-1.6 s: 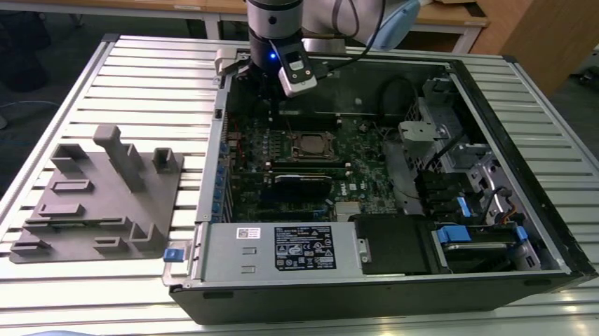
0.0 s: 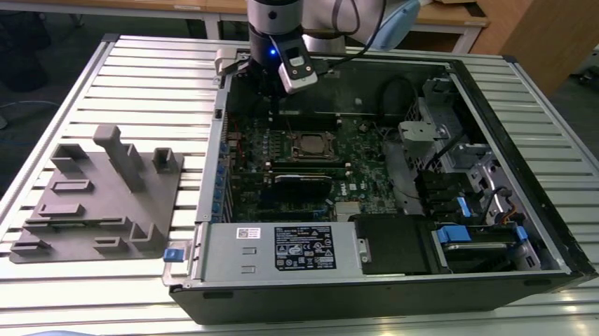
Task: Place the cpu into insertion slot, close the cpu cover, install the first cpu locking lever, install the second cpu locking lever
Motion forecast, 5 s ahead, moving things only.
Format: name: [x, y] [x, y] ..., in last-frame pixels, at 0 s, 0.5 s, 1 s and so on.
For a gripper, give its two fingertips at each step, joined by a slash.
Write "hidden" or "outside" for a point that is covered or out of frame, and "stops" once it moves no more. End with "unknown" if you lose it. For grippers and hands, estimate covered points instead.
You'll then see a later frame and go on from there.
metal CPU locking lever: [287, 121] [287, 121] [288, 121] [290, 119] [293, 119] [300, 121] [307, 124] stops
gripper: [276, 109]/[276, 109] [277, 109]/[277, 109] [280, 109]/[280, 109] [286, 109]/[286, 109] [292, 110]/[292, 110] [293, 110]/[293, 110] [293, 110]/[293, 110] [296, 110]/[295, 110] [299, 110]/[299, 110] [301, 112]/[301, 112] [304, 112]/[304, 112]

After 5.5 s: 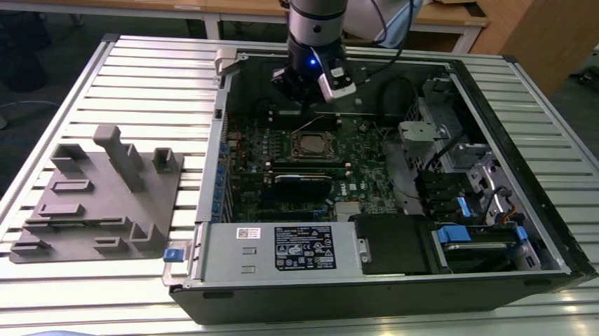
gripper: [306, 112]/[306, 112] [308, 114]/[307, 114] [308, 116]/[308, 116] [309, 118]/[309, 118] [310, 120]/[310, 120] [311, 120]/[311, 120] [313, 121]/[313, 121] stops

